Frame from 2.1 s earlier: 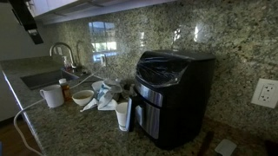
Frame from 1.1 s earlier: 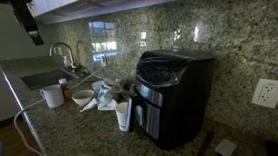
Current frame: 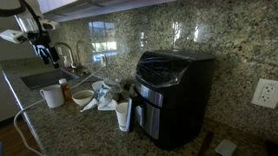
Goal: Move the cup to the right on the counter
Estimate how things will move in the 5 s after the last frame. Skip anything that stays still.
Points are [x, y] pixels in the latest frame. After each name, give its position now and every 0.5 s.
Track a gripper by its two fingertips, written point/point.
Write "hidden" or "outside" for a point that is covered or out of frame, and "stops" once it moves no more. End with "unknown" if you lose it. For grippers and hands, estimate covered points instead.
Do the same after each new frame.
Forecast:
gripper: [58, 67]/[48, 64] [54, 73]/[43, 70] [52, 77]/[40, 74] [49, 82]/[37, 78] [47, 87]/[35, 83] [47, 88]/[35, 83] [51, 90]/[39, 86] [62, 91]/[49, 88] [65, 92]/[52, 89] [63, 94]/[55, 92] [60, 94]/[59, 94]

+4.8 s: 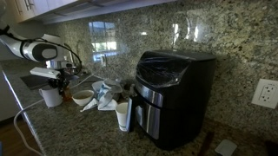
white mug: [51, 95] [52, 94] [54, 94] [57, 88] [58, 85] [57, 93] [60, 108] [59, 108] [59, 110] [59, 110] [66, 109]
gripper: [61, 94]/[58, 93] [61, 94]/[59, 94] [62, 94]/[61, 93] [65, 87]/[63, 87] [65, 82]/[64, 82] [62, 94]/[61, 94] [64, 109]/[63, 108] [63, 109]/[63, 108] [63, 110]/[62, 109] [63, 111]/[62, 110] [66, 110]/[65, 109]

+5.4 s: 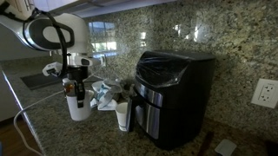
white mug: [79, 105] [98, 110] [105, 124] [104, 139] [101, 146] stops
gripper: [81, 107]/[81, 106] [100, 112]/[100, 111] [103, 127]/[104, 125] [97, 151]/[98, 148] outside outside outside outside/[97, 153] outside/[100, 145] outside/[103, 141] [88, 143]/[104, 125]

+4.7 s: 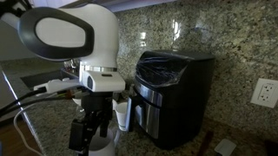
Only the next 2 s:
gripper: outside/[103, 138] [89, 134]/[103, 118] [91, 116]/[97, 105] [83, 108]/[83, 99] [65, 111]/[62, 99]

